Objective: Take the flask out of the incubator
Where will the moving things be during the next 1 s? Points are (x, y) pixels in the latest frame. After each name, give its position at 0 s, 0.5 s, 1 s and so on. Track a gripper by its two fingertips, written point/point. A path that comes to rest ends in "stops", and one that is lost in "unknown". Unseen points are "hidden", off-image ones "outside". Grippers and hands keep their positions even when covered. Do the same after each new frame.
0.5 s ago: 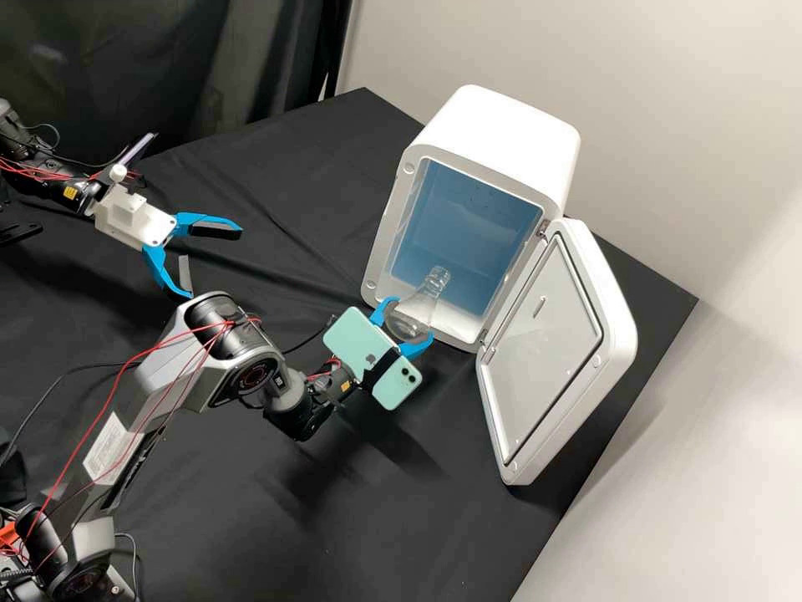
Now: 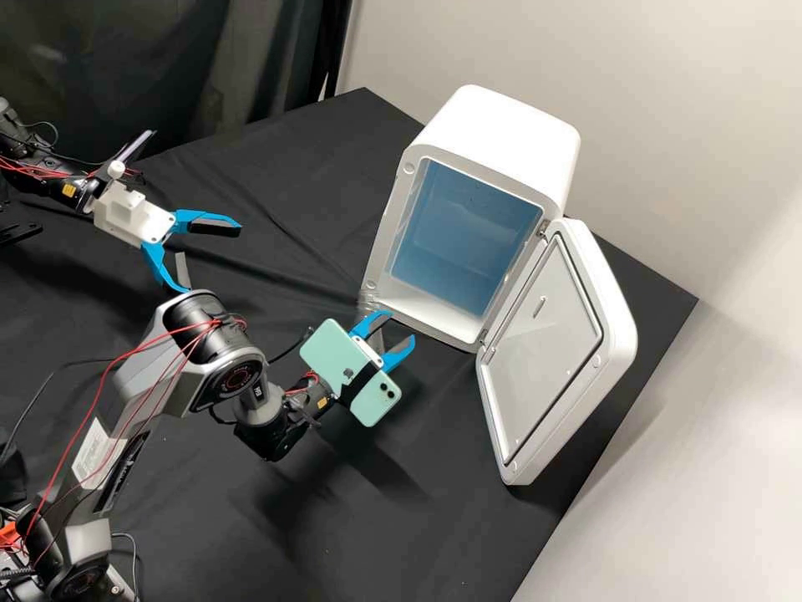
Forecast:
clear glass conical flask: (362, 329) (304, 330) (281, 331)
right gripper: (391, 314)/(414, 336) (380, 322)/(400, 340) (374, 317)/(405, 346)

